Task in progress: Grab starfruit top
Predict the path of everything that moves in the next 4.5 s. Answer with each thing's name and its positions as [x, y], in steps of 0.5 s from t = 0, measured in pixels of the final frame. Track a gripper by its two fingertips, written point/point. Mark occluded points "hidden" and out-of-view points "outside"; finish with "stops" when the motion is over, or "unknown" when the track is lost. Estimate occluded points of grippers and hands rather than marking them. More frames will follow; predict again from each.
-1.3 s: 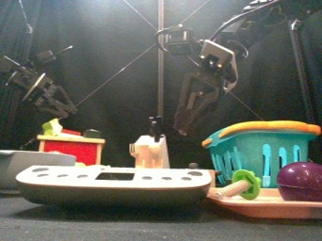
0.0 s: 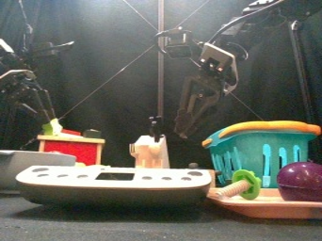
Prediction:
gray bowl: [29, 170] [29, 170] [29, 170] [29, 170] [29, 170] [29, 170] [28, 170] [26, 170] [23, 170] [21, 170]
red toy food: [54, 157] [54, 157] [54, 157] [54, 157] [54, 157] [54, 157] [53, 157] [50, 156] [44, 156] [39, 155]
left gripper: [37, 113]/[54, 122] [40, 118]/[56, 123] [49, 120]/[61, 119] [51, 113]/[56, 110] [30, 116]/[39, 118] [18, 138]/[32, 143] [27, 154]/[33, 152] [18, 160]/[26, 157] [12, 162]/[20, 160] [9, 164]/[17, 161]
right gripper: [185, 138]/[176, 133] [185, 140]/[176, 134] [185, 140]/[177, 135] [186, 141]/[177, 136] [187, 142]/[178, 137] [187, 142]/[179, 137] [187, 142]/[179, 137] [187, 142]/[179, 138] [187, 144]/[179, 140] [187, 145]/[179, 141]

